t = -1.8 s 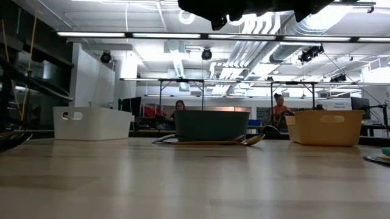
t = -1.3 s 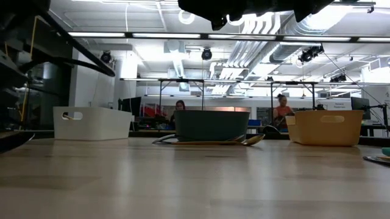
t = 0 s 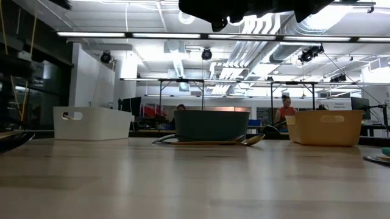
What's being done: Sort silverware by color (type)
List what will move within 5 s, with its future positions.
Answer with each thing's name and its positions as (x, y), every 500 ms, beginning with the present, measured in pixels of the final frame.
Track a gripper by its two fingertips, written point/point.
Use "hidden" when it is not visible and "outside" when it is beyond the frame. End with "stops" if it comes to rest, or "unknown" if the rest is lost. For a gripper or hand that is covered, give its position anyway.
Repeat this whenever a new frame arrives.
robot's left gripper: outside outside outside outside outside outside (1, 80)/(1, 80) (7, 64)/(7, 64) outside outside outside

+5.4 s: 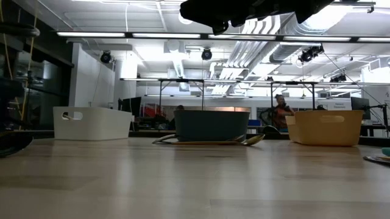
teal-handled spoon: hidden hidden hidden (122, 19) (132, 33) (146, 44) (166, 50) (177, 52) (177, 51) (206, 64) (223, 66)
iridescent metal spoon: hidden (40, 155) (52, 155) (58, 155) stops
black spoon: (11, 145) (23, 145) stops
robot's left gripper: outside outside (56, 13)/(56, 13) (127, 19)/(127, 19) (133, 28)/(133, 28) (149, 53)/(149, 53) (172, 58)/(172, 58) (180, 63)/(180, 63) (180, 62)/(180, 62) (163, 49)/(162, 45) (135, 31)/(133, 25)
robot's right gripper: (182, 9)/(180, 13) (181, 9)/(180, 13) (182, 9)/(180, 13) (183, 16)/(182, 20) (179, 20)/(178, 24) (167, 13)/(169, 19) (166, 12)/(172, 24) (166, 10)/(170, 22) (171, 19)/(172, 22) (194, 42)/(195, 43) (216, 37)/(217, 38)

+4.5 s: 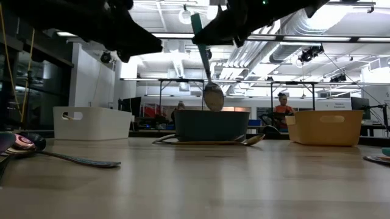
teal-handled spoon: (206, 64) (223, 66) (252, 71) (299, 83) (321, 95) (325, 107) (327, 113) hidden hidden hidden hidden
robot's left gripper: (163, 49)/(162, 45) (135, 31)/(133, 25) (136, 34)/(133, 28) stops
robot's right gripper: (194, 42)/(195, 43) (216, 37)/(217, 38) (245, 43)/(247, 43) (293, 65)/(296, 65) (308, 100)/(311, 99) (312, 107)/(316, 106) (312, 107)/(316, 107) (311, 107)/(316, 107) (301, 101)/(314, 101) (244, 61)/(253, 66) (192, 60)/(200, 64)

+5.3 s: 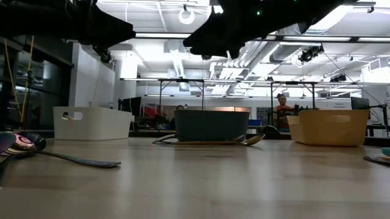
robot's left gripper: (136, 34)/(133, 28) (136, 34)/(133, 28) (136, 34)/(133, 29) (136, 35)/(133, 29) (135, 36)/(133, 30) (135, 37)/(133, 31) (135, 37)/(133, 32) (135, 37)/(133, 32) (135, 37)/(132, 32) (107, 24)/(94, 12) (90, 100)/(74, 97)

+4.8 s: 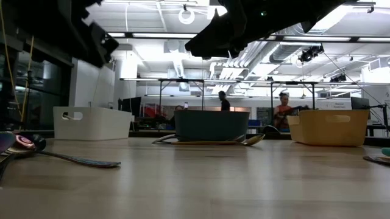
iridescent metal spoon: (58, 155) (58, 155) (63, 155) (64, 151) (86, 91) (136, 69) (159, 73) (167, 69) stops
black spoon: (23, 145) (23, 145) (23, 147) (22, 151) stops
robot's left gripper: (102, 66)/(87, 59) (64, 138)/(41, 139) (68, 157)/(47, 162) (59, 158)/(58, 159) (112, 66)/(112, 66) (142, 67)/(142, 67) (167, 73)/(167, 73) (174, 66)/(174, 66) stops
robot's right gripper: (186, 48)/(191, 53) (186, 49)/(191, 54) (186, 49)/(191, 54) (186, 49)/(191, 54) (185, 45)/(190, 51) (177, 28)/(184, 41) (175, 47)/(184, 58) stops

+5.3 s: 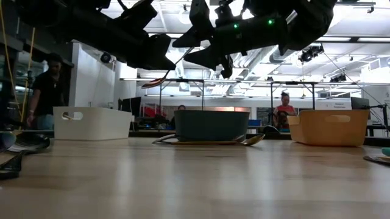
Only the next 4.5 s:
iridescent metal spoon: (168, 70) (169, 70) (167, 67) (165, 65) (166, 64) (172, 66) (196, 67) (209, 47) (210, 17) (207, 46)
robot's left gripper: (175, 67)/(175, 67) (176, 67)/(176, 67) (172, 66)/(172, 66) (168, 59)/(168, 59) (171, 60)/(171, 60) (171, 58)/(173, 58) (156, 34)/(157, 29) outside (125, 6)/outside (139, 3)/outside
robot's right gripper: (174, 45)/(183, 57) (175, 44)/(183, 57) (176, 54)/(186, 66) (176, 52)/(185, 63) (179, 43)/(187, 54) (184, 47)/(184, 47) (200, 43)/(200, 43) (208, 17)/(208, 17) outside (203, 19)/(203, 19)

